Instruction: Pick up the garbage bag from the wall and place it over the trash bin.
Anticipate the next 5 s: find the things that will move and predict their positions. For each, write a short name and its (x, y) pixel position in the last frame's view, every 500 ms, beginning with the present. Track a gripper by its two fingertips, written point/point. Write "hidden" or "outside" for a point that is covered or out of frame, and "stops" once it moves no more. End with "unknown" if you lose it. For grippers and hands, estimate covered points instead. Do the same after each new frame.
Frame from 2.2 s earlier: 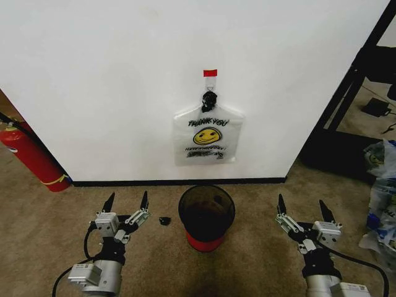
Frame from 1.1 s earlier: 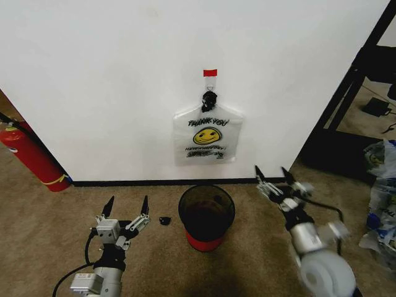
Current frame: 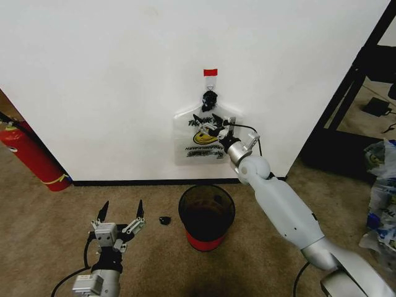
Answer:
robot's left gripper: (109, 203)/(139, 201) (108, 200)/(138, 199) (108, 201)/(138, 199) (106, 202)/(137, 199) (109, 202)/(139, 199) (109, 203)/(139, 200) (110, 202)/(140, 200) (111, 203)/(141, 201) (113, 202)/(143, 200) (115, 201)/(145, 199) (118, 199)/(148, 199)
robot's right gripper: (212, 113)/(196, 114) (211, 106)/(195, 107) (214, 108)/(199, 107) (206, 108)/(194, 108) (206, 109)/(199, 109) (212, 111)/(200, 110) (210, 109)/(203, 108) (208, 107)/(208, 107) (208, 112)/(208, 112) (210, 122)/(210, 122) (218, 143)/(218, 143)

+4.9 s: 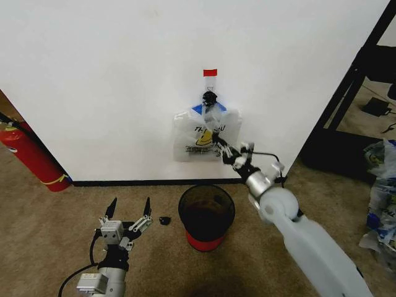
translucent plastic bag with blue handles: (207, 133) (211, 132) (210, 137) (215, 142) (215, 147) (216, 141) stops
robot's left gripper: (117, 200)/(147, 199) (122, 199)/(152, 199) (125, 198)/(154, 198) (128, 198)/(158, 199) (129, 198)/(158, 199) (131, 197)/(160, 198) (156, 158)/(184, 164) (181, 136)/(206, 148) (202, 130)/(225, 145) (209, 138)/(226, 151) (213, 143)/(218, 147)
robot's right gripper: (216, 138)/(216, 138) (224, 158)/(223, 158) (229, 180)/(229, 180) (229, 193)/(229, 193) (228, 204)/(228, 204) (232, 191)/(232, 191) (227, 178)/(227, 178) (226, 179)/(226, 179) (227, 180)/(227, 180) (232, 179)/(232, 179) (232, 179)/(232, 179)

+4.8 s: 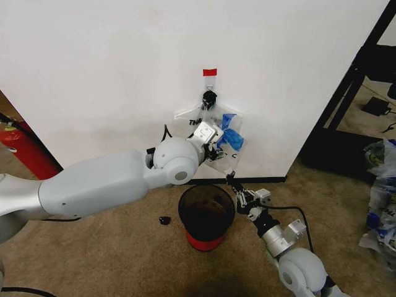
translucent plastic bag with blue handles: (215, 140) (216, 139) (216, 138) (216, 135) (215, 131) (215, 131) (215, 131) (215, 132) (218, 134) (220, 142) (220, 153)
robot's left gripper: (210, 141)/(220, 149) (212, 140)/(212, 140) (202, 137)/(203, 137) (203, 143)/(203, 143) (204, 145)/(204, 146) (204, 147)/(204, 147) (206, 147)/(206, 147) (205, 148)/(205, 148) (205, 149)/(205, 150) (202, 158)/(202, 158) (207, 172)/(207, 172)
robot's right gripper: (231, 179)/(231, 179) (233, 178)/(233, 178) (231, 180)/(231, 180) (247, 174)/(234, 180) (285, 122)/(260, 126) (257, 108)/(235, 110) (247, 115)/(233, 115) (240, 117)/(237, 117) (248, 136)/(248, 136) (251, 153)/(250, 153) (248, 164)/(248, 164)

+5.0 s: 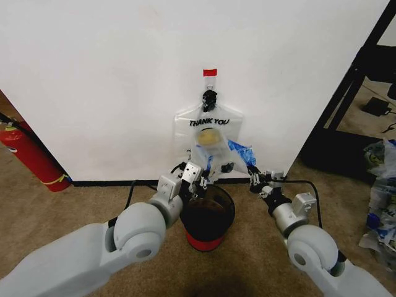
translucent plastic bag with blue handles: (220, 153) (224, 150) (222, 157) (215, 172) (213, 181) (212, 190) (210, 198) (210, 206) (213, 218) (213, 223) (213, 223)
robot's left gripper: (207, 172)/(207, 172) (212, 158)/(212, 158) (206, 138)/(206, 138) (200, 162)/(200, 162) (201, 177)/(201, 177) (191, 195)/(191, 195) (190, 209)/(190, 209) (187, 220)/(187, 220) (186, 234)/(186, 234) (189, 242)/(189, 242) (190, 243)/(190, 243)
robot's right gripper: (248, 164)/(248, 164) (254, 151)/(253, 151) (261, 141)/(261, 141) (245, 162)/(245, 162) (242, 175)/(242, 175) (234, 191)/(234, 191) (236, 204)/(236, 204) (245, 212)/(245, 212) (252, 224)/(252, 224) (249, 224)/(249, 223) (247, 221)/(247, 221)

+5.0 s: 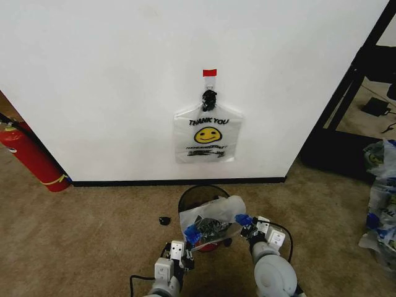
robot's left gripper: (190, 243)/(190, 243) (192, 241)/(192, 241) (194, 243)/(194, 243) (184, 240)/(196, 243) (171, 246)/(198, 252) (162, 208)/(189, 212) (174, 181)/(194, 187) (190, 177)/(205, 189) (190, 180)/(203, 194) (196, 188)/(203, 197) (197, 191)/(198, 192)
robot's right gripper: (247, 221)/(247, 221) (245, 218)/(245, 218) (244, 217)/(244, 217) (251, 220)/(242, 217) (263, 225)/(240, 220) (273, 208)/(248, 206) (279, 186)/(253, 186) (334, 187)/(305, 180) (339, 187)/(307, 181) (337, 188)/(305, 181) (337, 189)/(305, 181)

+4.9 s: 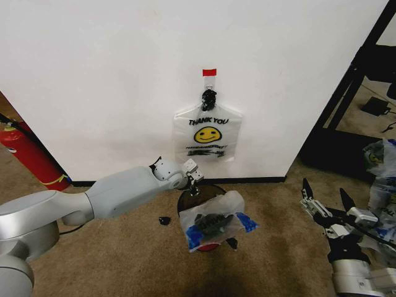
translucent plastic bag with blue handles: (215, 221) (222, 215) (205, 210) (204, 206) (197, 209) (196, 211) (194, 211) stops
black mesh trash bin with red base: (205, 217) (205, 214) (191, 207) (188, 212) (184, 218) (182, 218) (179, 217) stops
robot's left gripper: (196, 190)/(198, 192) (190, 192)/(190, 192) (174, 190)/(174, 190) (167, 199)/(167, 199) (162, 209)/(162, 209) (162, 206)/(164, 206) (153, 199)/(168, 197) (134, 176)/(157, 179) (181, 175)/(203, 193) (193, 186)/(215, 200) (192, 187)/(206, 198)
robot's right gripper: (338, 190)/(307, 182) (332, 189)/(301, 181) (325, 187)/(295, 179) (316, 189)/(286, 182) (310, 193)/(281, 187) (308, 194)/(278, 188) (305, 195)/(276, 189) (301, 194)/(272, 189) (308, 197)/(278, 191) (302, 202)/(274, 195) (302, 201)/(274, 194)

